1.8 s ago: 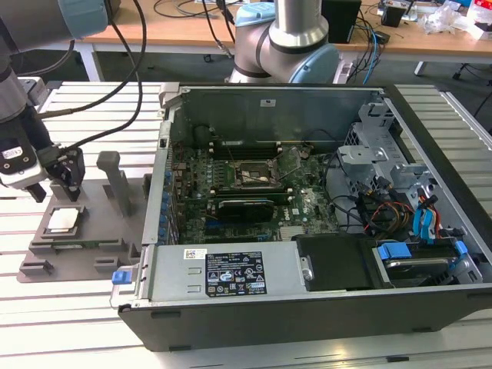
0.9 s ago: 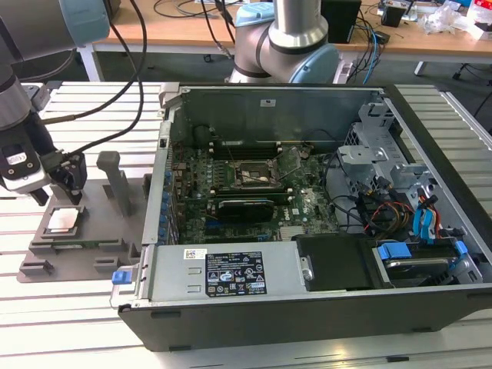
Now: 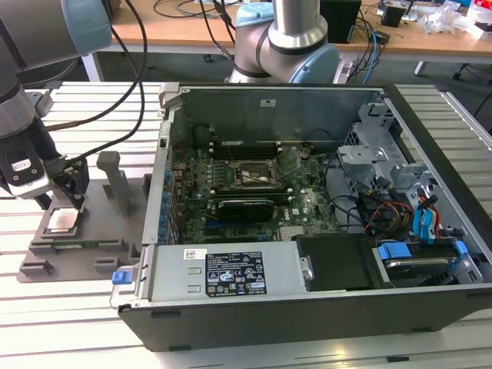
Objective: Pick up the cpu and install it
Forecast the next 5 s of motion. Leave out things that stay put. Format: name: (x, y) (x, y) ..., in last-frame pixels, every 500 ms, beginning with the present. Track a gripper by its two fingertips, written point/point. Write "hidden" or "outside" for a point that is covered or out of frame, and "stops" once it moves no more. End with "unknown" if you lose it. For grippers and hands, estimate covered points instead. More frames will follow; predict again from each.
gripper: (81, 206)/(51, 207) (82, 207)/(52, 208) (82, 208)/(53, 209) (82, 209)/(53, 210) (79, 218)/(49, 219) (79, 219)/(49, 221) (80, 221)/(51, 223) stops

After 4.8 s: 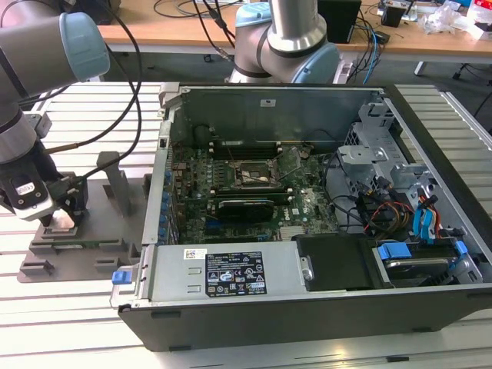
square silver CPU: (63, 219) (63, 219) (63, 219) (63, 219) (63, 219) (63, 219) (62, 218) (60, 216) (59, 214) (57, 211) (55, 208)
gripper: (80, 222)/(54, 224) (80, 222)/(54, 224) (80, 222)/(54, 224) (80, 222)/(54, 224) (80, 222)/(54, 224) (80, 222)/(54, 224) (80, 221)/(54, 222) (78, 218)/(51, 219) (76, 215)/(49, 217) (75, 213)/(47, 214) (74, 211)/(46, 213)

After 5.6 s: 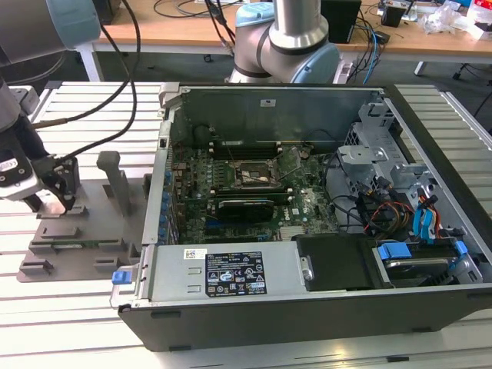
square silver CPU: (52, 204) (51, 202) (48, 199) (46, 196) (42, 192) (39, 188) (37, 185) (35, 183) (33, 180) (31, 177) (28, 172)
gripper: (71, 207)/(43, 209) (69, 204)/(41, 206) (67, 200)/(38, 202) (65, 198)/(36, 199) (62, 193)/(33, 195) (60, 190)/(30, 192) (58, 186)/(27, 188) (57, 185)/(26, 187) (56, 183)/(25, 185) (52, 178)/(21, 180) (51, 174)/(19, 176)

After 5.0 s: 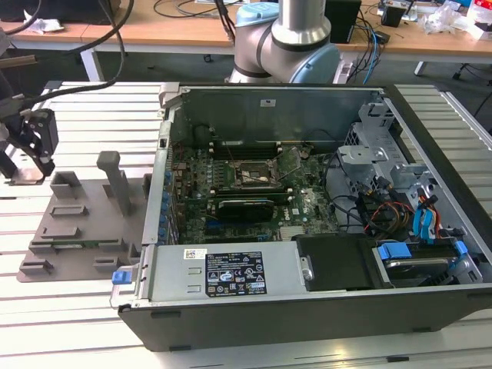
square silver CPU: (28, 172) (25, 169) (23, 166) (20, 160) (18, 152) (17, 142) (15, 132) (20, 125) (33, 125) (47, 125) (58, 125)
gripper: (51, 174)/(19, 176) (48, 170)/(16, 172) (46, 167)/(14, 169) (44, 162)/(10, 164) (37, 149)/(2, 151) (30, 136)/outside (26, 129)/outside (46, 129)/(10, 131) (58, 129)/(21, 131) (72, 129)/(36, 130) (83, 129)/(47, 130)

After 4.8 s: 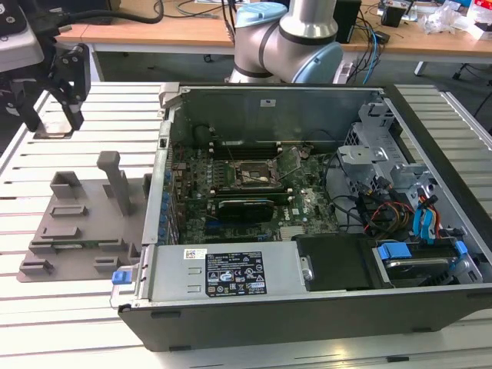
square silver CPU: (55, 125) (65, 125) (78, 125) (89, 125) (101, 125) (113, 125) (124, 125) (137, 125) (150, 125) (160, 125) (170, 125)
gripper: (80, 129)/(44, 130) (92, 129)/(56, 130) (104, 129)/(68, 130) (114, 128)/(79, 130) (121, 128)/(86, 130) (135, 128)/(101, 130) (147, 128)/(113, 130) (160, 128)/(126, 130) (170, 128)/(136, 130) (180, 128)/(147, 130) (191, 128)/(157, 130)

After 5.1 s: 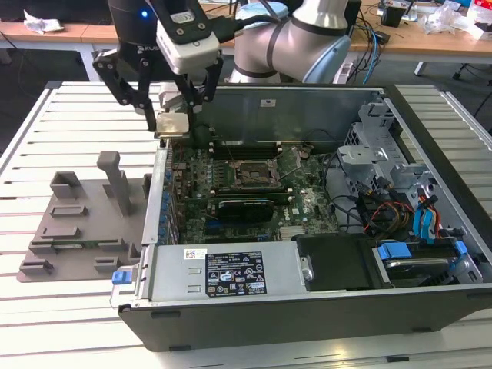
square silver CPU: (172, 125) (184, 125) (193, 125) (202, 125) (212, 125) (223, 125) (244, 126) (249, 128) (254, 131) (259, 134) (264, 138)
gripper: (193, 128)/(159, 130) (203, 128)/(170, 130) (213, 128)/(180, 129) (220, 128)/(188, 129) (231, 128)/(199, 129) (242, 126)/(210, 128) (260, 128)/(229, 129) (265, 130)/(235, 131) (270, 134)/(241, 135) (275, 137)/(245, 138) (279, 140)/(250, 141)

